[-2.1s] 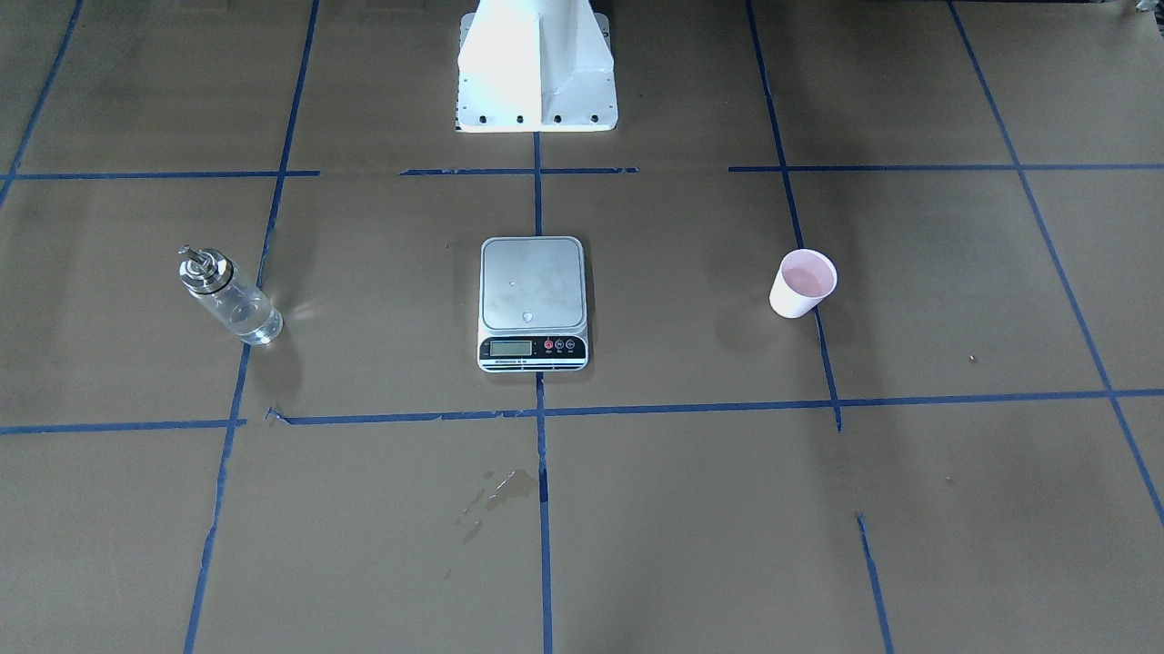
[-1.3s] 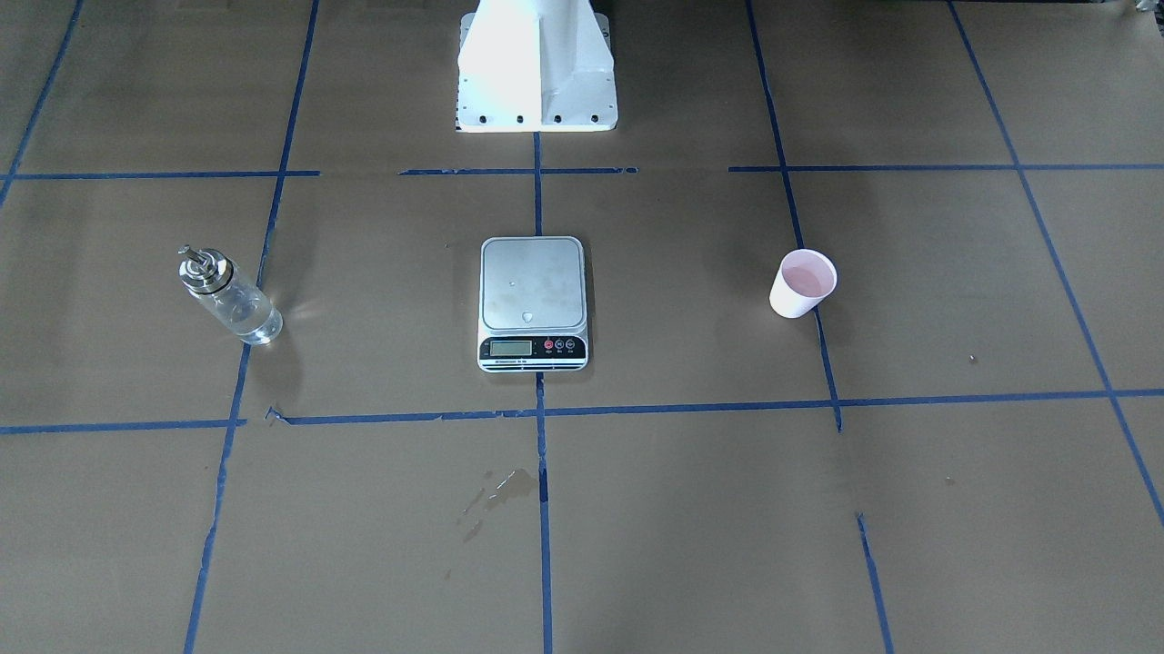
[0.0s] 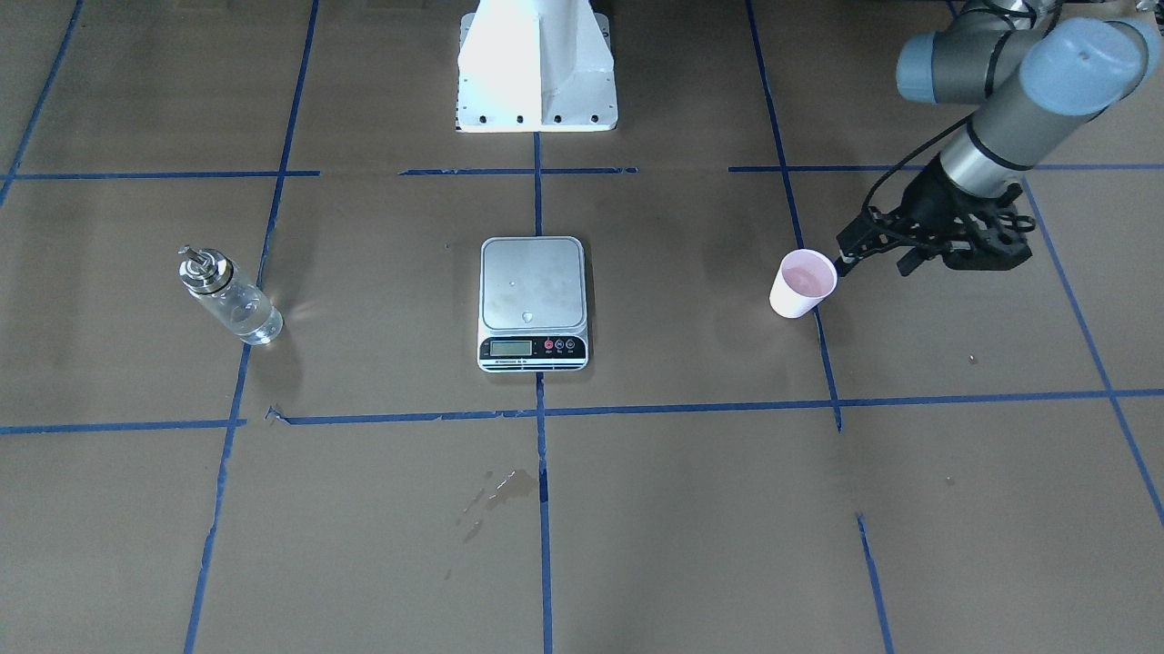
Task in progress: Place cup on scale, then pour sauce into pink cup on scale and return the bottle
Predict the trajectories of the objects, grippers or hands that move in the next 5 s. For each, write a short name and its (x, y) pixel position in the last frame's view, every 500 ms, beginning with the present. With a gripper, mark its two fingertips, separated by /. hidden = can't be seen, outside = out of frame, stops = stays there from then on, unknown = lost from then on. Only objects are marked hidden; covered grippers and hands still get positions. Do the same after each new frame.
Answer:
pink cup: (802, 283) (802, 283) (802, 283) (802, 283) (800, 283) (776, 281) (706, 274) (566, 257) (546, 262) (534, 266) (532, 260)
robot's left gripper: (899, 274)/(840, 273) (861, 266)/(806, 272) (864, 276)/(811, 284) (850, 277)/(800, 284) (829, 280)/(807, 283) (821, 275)/(819, 275) (730, 266)/(729, 267) (586, 245)/(584, 246) (561, 254)/(559, 254) (554, 252)/(553, 252) (561, 233)/(532, 243)

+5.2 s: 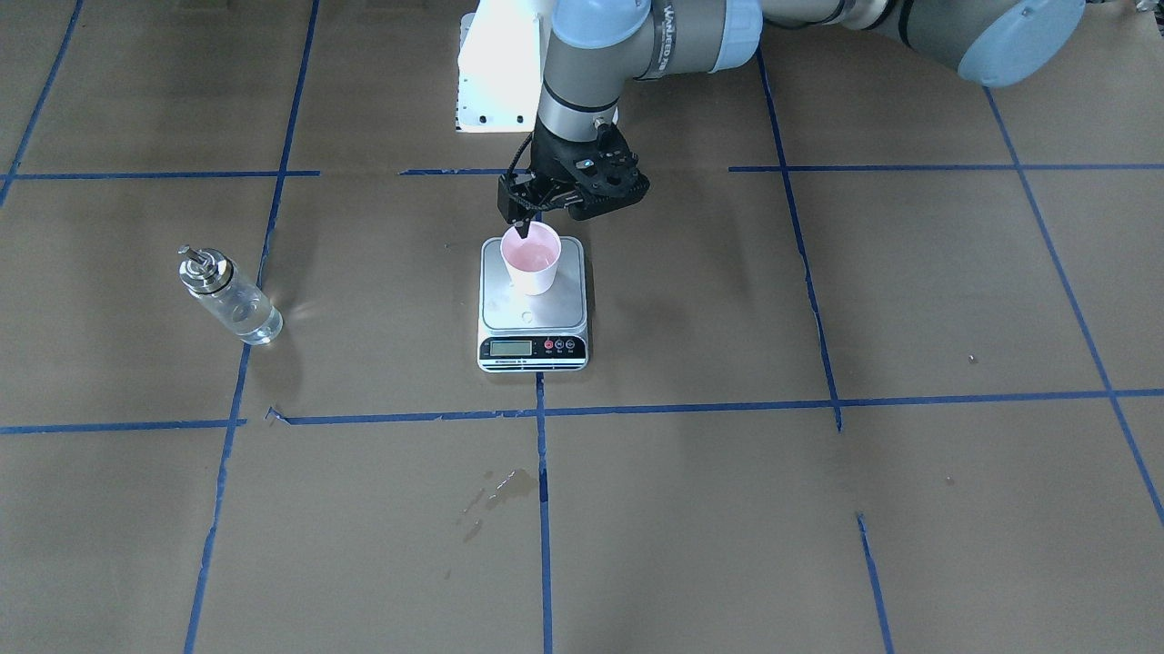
robot's left gripper: (569, 218)/(523, 233) (635, 218)/(565, 232) (774, 258)/(695, 271) (956, 282)/(869, 290) (1013, 290)/(926, 294) (1023, 293)/(935, 298) (1029, 292)/(940, 298) stops
robot's right gripper: outside (108, 173)/(27, 177) (245, 156)/(170, 150) (267, 208)/(197, 200) (257, 264)/(187, 252) (264, 286)/(195, 273) (272, 292)/(203, 279) (271, 299)/(202, 285) (262, 307)/(193, 292) (261, 312)/(190, 297) (266, 318)/(198, 304)

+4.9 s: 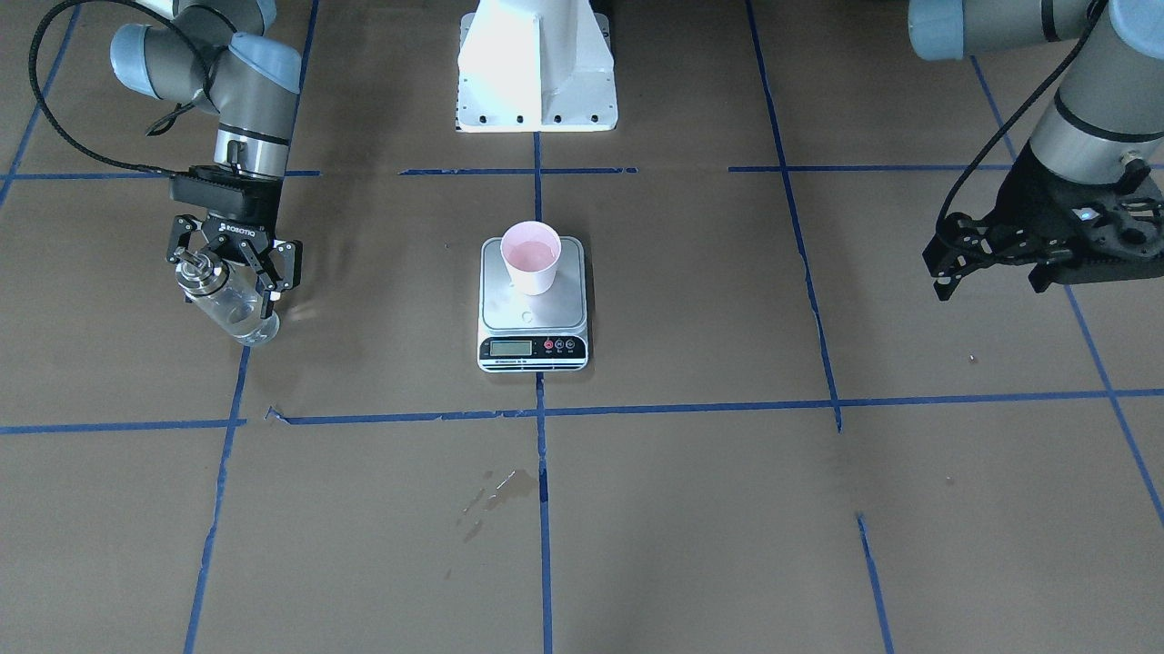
clear glass bottle with metal spout: (227, 298) (239, 298) (263, 289) (286, 280) (297, 282) (313, 282) (349, 276) (369, 275) (384, 276) (396, 274) (399, 265)
robot's left gripper: (1032, 288)/(943, 295) (1029, 284)/(940, 291) (1034, 279)/(945, 285) (1141, 268)/(1044, 264) outside outside stops
robot's right gripper: (264, 317)/(195, 303) (265, 321)/(215, 311) (285, 305)/(227, 300) (322, 300)/(262, 300) (339, 297)/(280, 298) (341, 301)/(295, 296) (365, 292)/(333, 282) (385, 298)/(362, 286) (401, 300)/(392, 285) (392, 293)/(401, 276) (384, 287)/(402, 270)

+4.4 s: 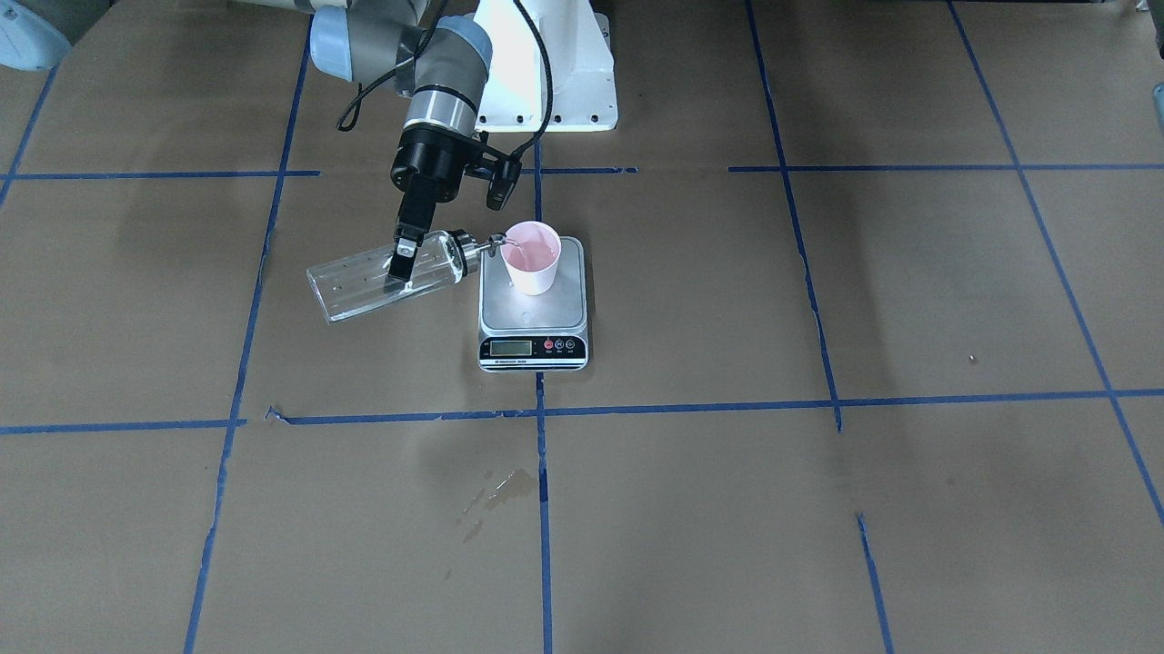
clear glass bottle with metal spout: (395, 276) (398, 268) (401, 259) (404, 250) (404, 237) (393, 224) (372, 210) (320, 221) (270, 240) (241, 261) (225, 279)
robot's right gripper: (396, 295)/(400, 279) (384, 289)/(400, 272) (395, 272)/(413, 253) (405, 272)/(409, 253) (416, 261)/(399, 245) (419, 237)/(383, 227) (399, 226)/(346, 220) (344, 241)/(286, 243) (306, 257)/(250, 265) (271, 280)/(217, 288) (251, 301)/(198, 308)

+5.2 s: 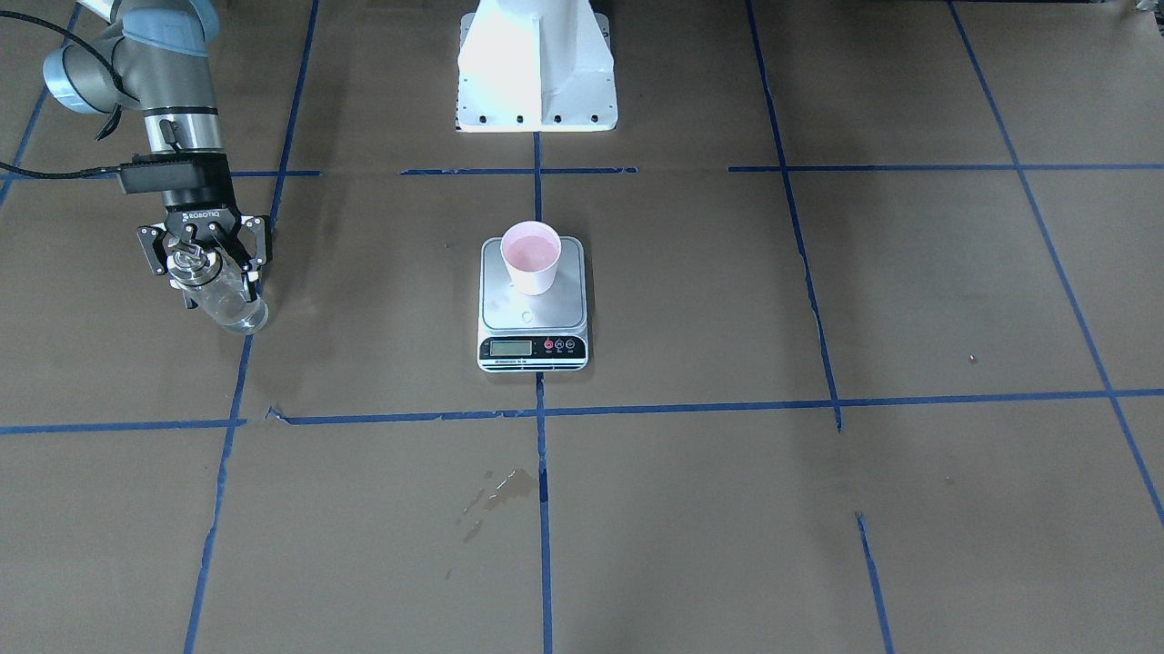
robot's right gripper: (251, 303)/(199, 308) (254, 302)/(203, 308) (252, 303)/(202, 309) (250, 305)/(198, 312) (263, 294)/(193, 304) (255, 250)/(182, 253) (260, 210)/(183, 203) (216, 161)/(122, 156) (93, 182)/outside outside outside

